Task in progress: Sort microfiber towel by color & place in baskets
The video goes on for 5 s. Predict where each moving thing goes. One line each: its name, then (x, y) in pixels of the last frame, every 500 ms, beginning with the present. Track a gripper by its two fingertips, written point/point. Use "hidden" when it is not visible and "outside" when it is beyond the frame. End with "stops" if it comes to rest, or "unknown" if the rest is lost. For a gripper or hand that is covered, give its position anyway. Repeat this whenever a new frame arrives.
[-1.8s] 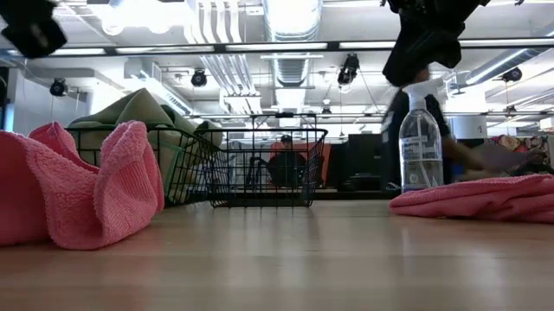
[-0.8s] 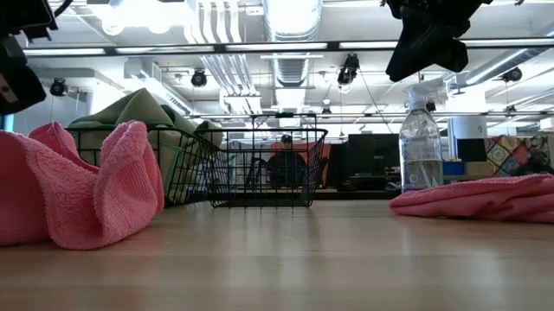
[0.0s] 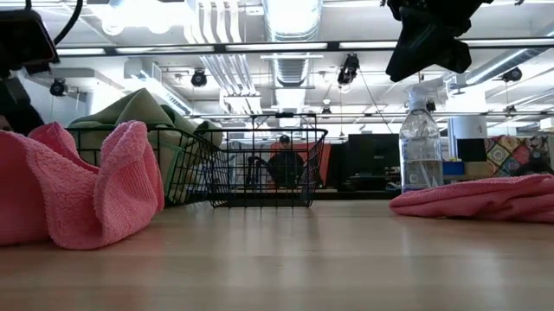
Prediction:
pink microfiber towel: (74, 187) (74, 187) (73, 187) (72, 188) (72, 188) (75, 187) (75, 186) (95, 147) (173, 92) (237, 55) (259, 79)
robot's left gripper: (7, 101)/outside outside outside outside outside (4, 207)/outside outside (28, 88)/(28, 88) outside (239, 4)/(239, 4) (262, 44)/(262, 44)

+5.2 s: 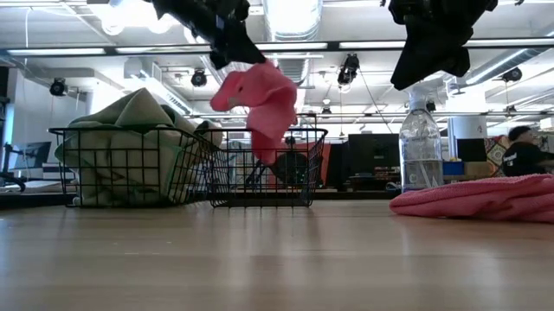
pink microfiber towel: (264, 104) (264, 139) (263, 175) (263, 189) stops
robot's left gripper: (264, 60)/(264, 60) (261, 79)/(262, 77) (253, 59)/(253, 55) (202, 20)/(201, 13) outside outside outside outside outside outside outside
robot's right gripper: (397, 83)/(399, 86) (397, 83)/(399, 86) (397, 84)/(400, 87) (396, 84)/(398, 86) (409, 57)/(409, 63) (427, 1)/(426, 8) (483, 34)/(479, 42) outside (544, 138)/(549, 141) (550, 176)/outside outside

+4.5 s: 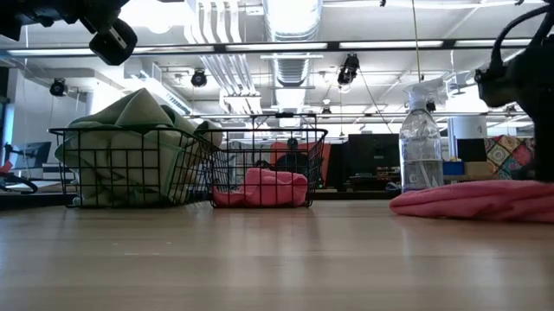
pink microfiber towel: (493, 201) (486, 198) (479, 195) (472, 192) (349, 104) (313, 59) (279, 91) (269, 146) (266, 168) stops
robot's right gripper: (550, 176)/outside outside outside (515, 182)/(515, 182) (361, 57)/(361, 57) (322, 24)/(322, 24) (293, 56)/(295, 57) (294, 68)/(303, 70) (397, 63)/(404, 68) outside/(548, 13) outside

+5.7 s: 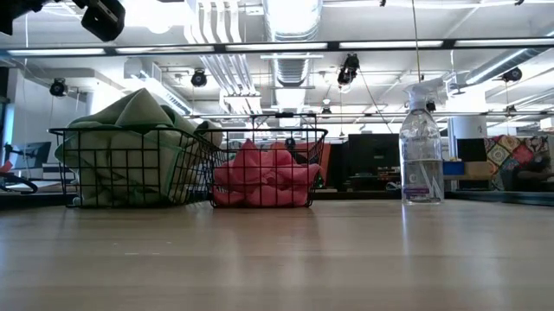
pink microfiber towel: hidden hidden hidden (410, 79) (312, 21) (282, 54) (274, 91) (276, 116) (278, 141) (278, 146) (278, 146)
robot's left gripper: outside outside outside outside outside outside outside outside outside outside (69, 16)/(62, 2)
robot's right gripper: outside outside outside (381, 37)/(381, 37) outside (282, 43)/(282, 44) (276, 55)/(277, 55) (272, 50)/(280, 57) (264, 37)/(271, 47) (257, 20)/(265, 32) outside

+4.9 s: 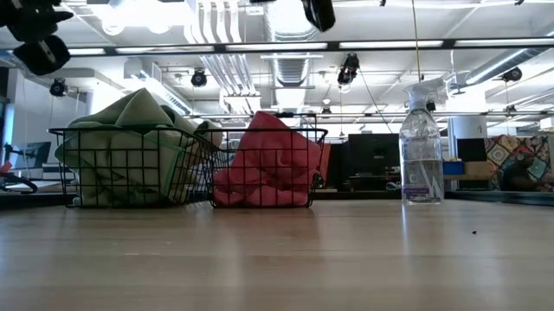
robot's left gripper: (69, 14)/(60, 0) (81, 12)/outside outside outside outside outside outside outside (72, 3)/outside stops
robot's right gripper: outside/(260, 6) outside outside outside outside outside outside/(410, 3) (439, 1)/(424, 20) (446, 14)/(431, 32) (487, 19)/(462, 34) (503, 21)/(475, 39)

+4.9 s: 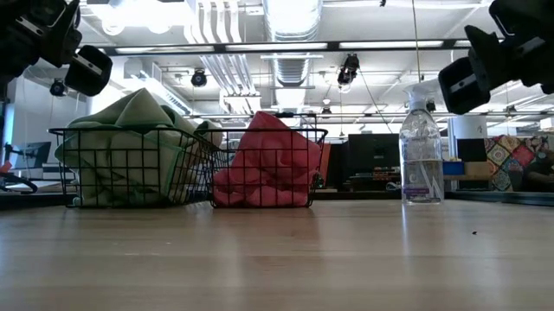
robot's left gripper: (72, 0)/outside outside outside outside outside outside outside (71, 1)/outside (73, 35)/(57, 22) stops
robot's right gripper: (498, 19)/(471, 37) (524, 26)/(492, 45) (545, 16)/(512, 35) (537, 9)/(509, 27) (537, 16)/(510, 35) (534, 22)/(508, 40) stops

